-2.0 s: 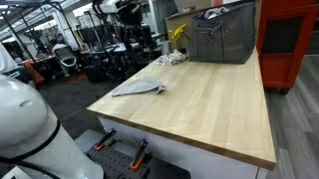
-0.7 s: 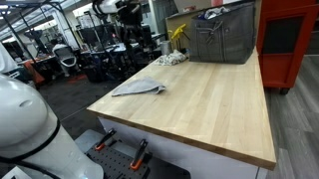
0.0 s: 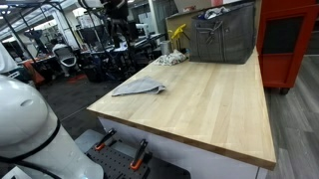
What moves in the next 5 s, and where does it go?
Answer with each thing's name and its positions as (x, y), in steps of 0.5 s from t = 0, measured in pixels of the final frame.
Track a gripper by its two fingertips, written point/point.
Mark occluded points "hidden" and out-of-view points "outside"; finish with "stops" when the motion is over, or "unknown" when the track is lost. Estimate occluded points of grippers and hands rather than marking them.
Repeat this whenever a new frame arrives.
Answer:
gripper: (133, 52)/(119, 48) (115, 42)/(104, 39) (107, 38)/(97, 36) (107, 40)/(98, 37) (112, 46)/(105, 44) (116, 58)/(110, 57) (113, 71)/(108, 70) (121, 76)/(116, 76) (123, 84)/(118, 85) (121, 89)/(119, 90) (118, 87)/(118, 87)

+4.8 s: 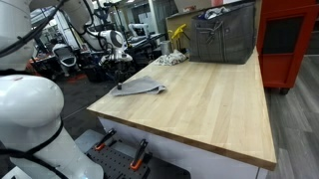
grey cloth towel: (139, 87) (136, 82) (133, 80) (133, 84) (134, 88) stops
gripper: (120, 89)/(119, 90) (116, 78)/(116, 79) (117, 69)/(116, 69) (118, 67)/(116, 67) (119, 62)/(115, 62) (129, 68)/(127, 67) (141, 80)/(140, 78) (139, 81)/(136, 79) (141, 81)/(138, 80) (154, 89)/(151, 84) (155, 93)/(153, 88)

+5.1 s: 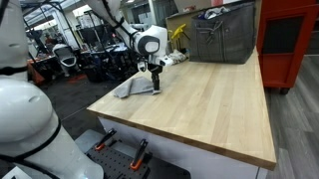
grey cloth towel: (137, 87) (146, 85) (153, 82) (158, 81) stops
gripper: (155, 92)/(154, 88) (164, 83)/(164, 82) (176, 79)/(176, 79) (175, 83)/(175, 81) (179, 85)/(175, 80) (177, 82)/(171, 75) (154, 74)/(145, 70) (146, 71)/(136, 68) (144, 65)/(133, 63) (133, 44)/(120, 44) (127, 39)/(113, 40)

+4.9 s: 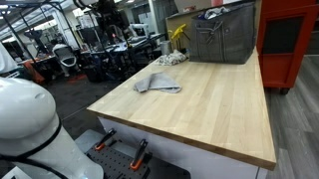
gripper: (127, 39)/(113, 40) (127, 37)/(113, 39) (130, 38)/(118, 40) (141, 48)/(130, 50) (143, 53)/(131, 56) (144, 53)/(133, 56) (144, 61)/(134, 64) (149, 70)/(139, 72) (146, 73)/(136, 76) (145, 76)/(136, 79) (145, 79)/(140, 81)

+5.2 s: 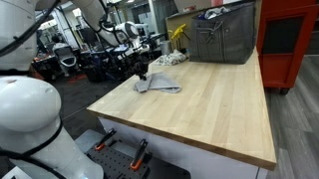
grey cloth towel: (158, 83) (158, 83) (157, 83) (157, 83) (158, 83) (159, 83) (161, 82) (162, 81) (166, 79) (172, 78) (173, 78)
gripper: (145, 80)/(142, 81) (143, 78)/(143, 78) (148, 75)/(147, 75) (148, 75)/(147, 76) (157, 75)/(157, 75) (172, 76)/(172, 76) (179, 75)/(179, 75) (184, 71)/(184, 71) (190, 68)/(190, 68) (196, 65)/(196, 65) (196, 65)/(196, 65)

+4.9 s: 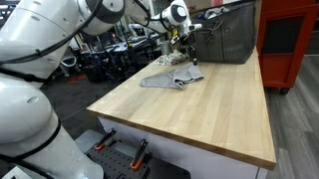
grey cloth towel: (172, 78) (173, 78) (180, 77) (181, 77) (182, 78) stops
gripper: (196, 65)/(196, 65) (196, 65)/(196, 65) (205, 63)/(205, 63) (205, 64)/(205, 64) (206, 64)/(205, 64) (215, 59)/(211, 59) (214, 56)/(209, 55) (203, 62)/(196, 61) (193, 66)/(189, 64) (196, 67)/(195, 67) (204, 69)/(204, 69)

